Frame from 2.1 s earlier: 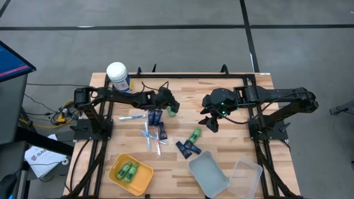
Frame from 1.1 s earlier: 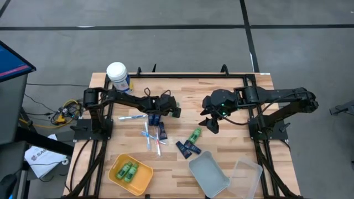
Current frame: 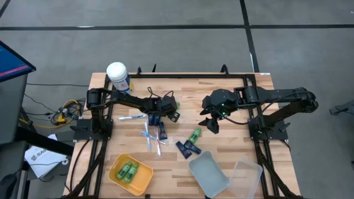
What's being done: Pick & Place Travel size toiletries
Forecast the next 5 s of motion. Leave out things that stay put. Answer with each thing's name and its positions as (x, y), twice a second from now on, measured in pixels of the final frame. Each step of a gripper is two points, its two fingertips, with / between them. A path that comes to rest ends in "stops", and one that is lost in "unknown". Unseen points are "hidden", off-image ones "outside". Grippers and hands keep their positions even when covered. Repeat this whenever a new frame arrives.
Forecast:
small green bottle: (174, 108) (175, 116) (146, 143) (139, 160) (134, 173) (132, 172) (134, 176) (134, 179) stops
robot's left gripper: (169, 112)/(174, 115) (171, 116)/(173, 120) (139, 142)/(140, 147) (127, 168)/(124, 174) (135, 166)/(131, 171) (138, 161)/(132, 162) (141, 166)/(135, 165) (139, 177)/(133, 176) (139, 174)/(134, 172) (138, 175)/(133, 173) (139, 177)/(134, 175)

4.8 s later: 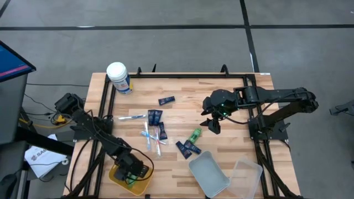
small green bottle: (132, 180) (137, 181) (141, 179) stops
robot's left gripper: (139, 176)/(134, 173) (140, 178)/(133, 176) (152, 167)/(143, 169) (154, 146)/(149, 154) (151, 118)/(155, 127) (152, 117)/(156, 125) (152, 117)/(156, 125) (152, 117)/(156, 125) (150, 113)/(154, 121) (148, 108)/(153, 116) (148, 108)/(153, 116)
robot's right gripper: (200, 125)/(201, 115) (200, 125)/(201, 115) (201, 123)/(202, 114) (215, 104)/(223, 100) (220, 109)/(228, 107) (220, 110)/(228, 109) (219, 113)/(226, 111) (221, 112)/(222, 112) (215, 105)/(217, 103) (218, 106)/(226, 98) (217, 108)/(226, 102)

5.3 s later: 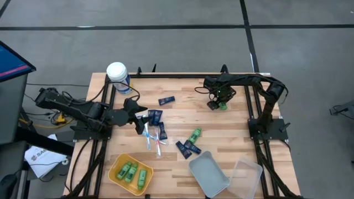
small green bottle: (222, 103) (210, 99) (199, 96) (189, 103) (181, 109) (181, 110) (179, 112) (173, 118) (160, 132) (144, 151) (132, 167)
robot's left gripper: (148, 108)/(153, 116) (147, 108)/(152, 116) (158, 107)/(160, 113) (172, 101)/(172, 106) (181, 101)/(181, 107) (185, 103)/(185, 108) (185, 104)/(185, 108) (183, 107)/(182, 112) (154, 137)/(149, 140) (136, 160)/(133, 164) (137, 164)/(138, 168)
robot's right gripper: (217, 108)/(224, 103) (216, 109)/(219, 107) (198, 102)/(201, 100) (181, 111)/(183, 108) (179, 114)/(181, 111) (178, 115)/(180, 111) (178, 115)/(180, 111) (180, 124)/(181, 118) (192, 130)/(193, 123) stops

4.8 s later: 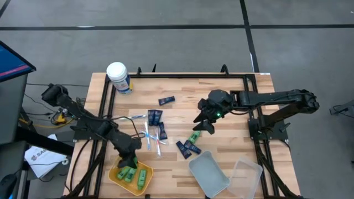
small green bottle: (133, 164) (131, 172) (131, 177) (130, 178) (130, 178) (131, 179) (138, 179) (145, 179) stops
robot's left gripper: (137, 164)/(136, 168) (137, 166)/(140, 169) (136, 174)/(139, 176) (135, 175)/(138, 177) (134, 173)/(138, 175) (134, 175)/(138, 177) (134, 175)/(139, 178) (134, 173)/(137, 175) (141, 152)/(141, 152) (141, 149)/(141, 150) (144, 144)/(143, 145)
robot's right gripper: (193, 130)/(194, 123) (195, 131)/(196, 124) (195, 127)/(195, 120) (195, 122)/(195, 114) (195, 123)/(195, 115) (195, 123)/(195, 115) (195, 123)/(195, 115) (196, 125)/(194, 116) (200, 133)/(195, 125) (202, 131)/(197, 124) (200, 128)/(203, 120)

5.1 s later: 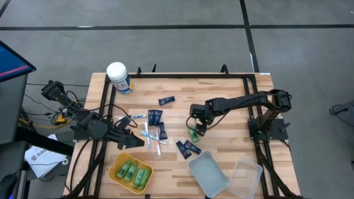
small green bottle: (193, 134) (192, 136) (195, 137) (196, 137) (188, 135) (167, 125) (152, 118) (148, 117) (147, 118) (147, 117) (139, 134)
robot's left gripper: (144, 142)/(144, 144) (143, 129)/(142, 132) (137, 122)/(134, 127) (137, 123)/(135, 128) (137, 122)/(135, 128) (138, 115)/(138, 122) (141, 114)/(141, 123) (150, 115)/(150, 127) (159, 117)/(157, 127) (158, 119)/(157, 125) (157, 122)/(156, 128)
robot's right gripper: (199, 129)/(203, 121) (189, 135)/(195, 129) (188, 137)/(195, 131) (191, 139)/(195, 134) (184, 138)/(187, 133) (160, 128)/(163, 122) (145, 120)/(148, 114) (143, 120)/(145, 114) (143, 122)/(145, 115) (143, 120)/(145, 113) (144, 118)/(145, 109)

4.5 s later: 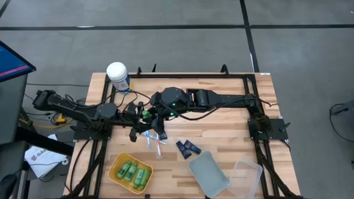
small green bottle: (147, 117) (139, 134) (131, 152) (123, 169) (126, 172) (128, 176) (129, 179) stops
robot's left gripper: (158, 119)/(157, 125) (157, 122)/(156, 128) (125, 155)/(123, 160) (121, 166)/(118, 172) (127, 171)/(125, 177) (128, 172)/(126, 178) (127, 171)/(125, 180) (131, 153)/(128, 159) (123, 126)/(120, 130) stops
robot's right gripper: (143, 120)/(145, 113) (144, 118)/(145, 109) (157, 113)/(158, 104) (158, 109)/(159, 100) (162, 108)/(163, 100) (167, 106)/(168, 97) (178, 104)/(179, 96) (195, 108)/(199, 100) (190, 127)/(194, 120) (190, 137)/(194, 130) (187, 143)/(192, 135)

